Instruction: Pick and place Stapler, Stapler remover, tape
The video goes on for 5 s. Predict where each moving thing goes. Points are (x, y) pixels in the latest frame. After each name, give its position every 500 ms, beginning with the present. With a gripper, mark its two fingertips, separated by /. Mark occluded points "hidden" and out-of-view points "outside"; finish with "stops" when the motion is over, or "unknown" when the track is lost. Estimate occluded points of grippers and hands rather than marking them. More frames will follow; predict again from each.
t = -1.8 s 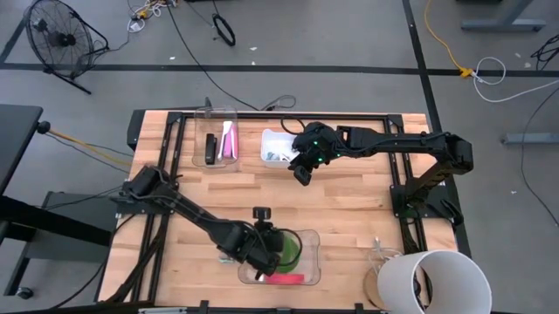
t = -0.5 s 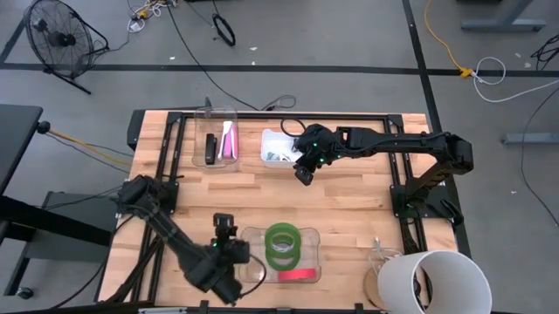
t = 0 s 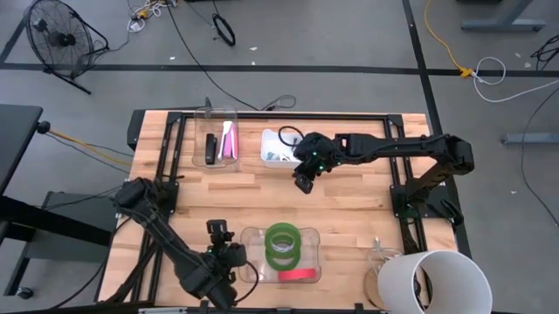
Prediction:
robot's left gripper: (233, 233)/(235, 244) (223, 236)/(224, 245) (224, 246)/(224, 256) (227, 250)/(226, 258) (221, 252)/(221, 252) (219, 247)/(219, 247) (223, 212)/(223, 212) (239, 164)/(239, 164) (262, 133)/(262, 133) (274, 132)/(274, 132) (278, 131)/(279, 134)

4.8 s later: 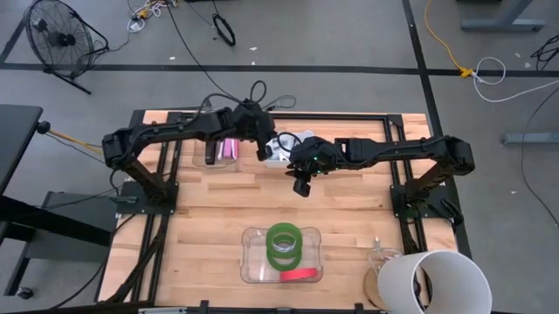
robot's left gripper: (277, 134)/(277, 136) (278, 132)/(279, 135) (278, 131)/(279, 134) (261, 126)/(262, 130) (216, 159)/(216, 163) (200, 170)/(199, 174) (213, 199)/(212, 203) (218, 191)/(218, 195) stops
robot's right gripper: (286, 174)/(288, 168) (286, 173)/(288, 167) (279, 169)/(281, 164) (295, 154)/(296, 148) (340, 156)/(339, 151) (346, 180)/(346, 176) (363, 170)/(361, 165) (356, 182)/(355, 176) (348, 188)/(347, 182) (350, 197)/(349, 191) (350, 197)/(349, 191)

